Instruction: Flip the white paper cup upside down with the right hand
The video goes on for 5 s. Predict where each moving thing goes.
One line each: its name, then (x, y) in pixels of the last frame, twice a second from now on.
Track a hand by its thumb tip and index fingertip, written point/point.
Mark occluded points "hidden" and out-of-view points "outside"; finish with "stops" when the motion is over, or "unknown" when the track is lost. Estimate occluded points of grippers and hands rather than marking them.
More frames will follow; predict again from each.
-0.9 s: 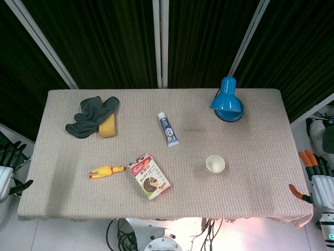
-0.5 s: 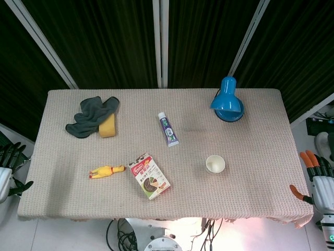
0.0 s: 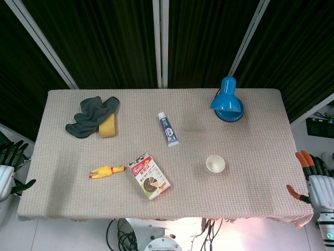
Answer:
white paper cup: (214, 165) (214, 165) (214, 165) (214, 165) (214, 165) (215, 165) (216, 163) (220, 162) (217, 166) (217, 169) (221, 169)
right robot hand: (288, 186)/(296, 153) (260, 181)/(258, 149) (233, 178)/(223, 149) (220, 177)/(207, 149) (216, 176)/(204, 153) (216, 174)/(206, 156) (217, 172)/(210, 156) (221, 170)/(218, 154) (220, 173)/(219, 157) (222, 176)/(223, 155) (228, 177)/(229, 147)

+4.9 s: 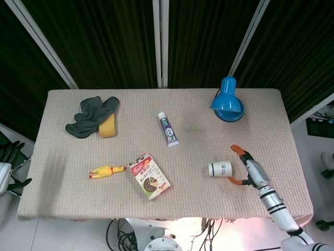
white paper cup: (221, 169) (221, 169) (221, 169) (221, 169) (217, 164) (213, 157) (211, 159) (208, 167) (210, 170) stops
right robot hand: (229, 177)/(232, 147) (228, 177)/(220, 147) (214, 180)/(206, 161) (215, 179)/(209, 163) (212, 173)/(207, 157) (207, 164)/(205, 148) (209, 163)/(209, 148) (208, 172)/(206, 156) (209, 176)/(207, 154) (220, 179)/(221, 147) (254, 176)/(256, 145)

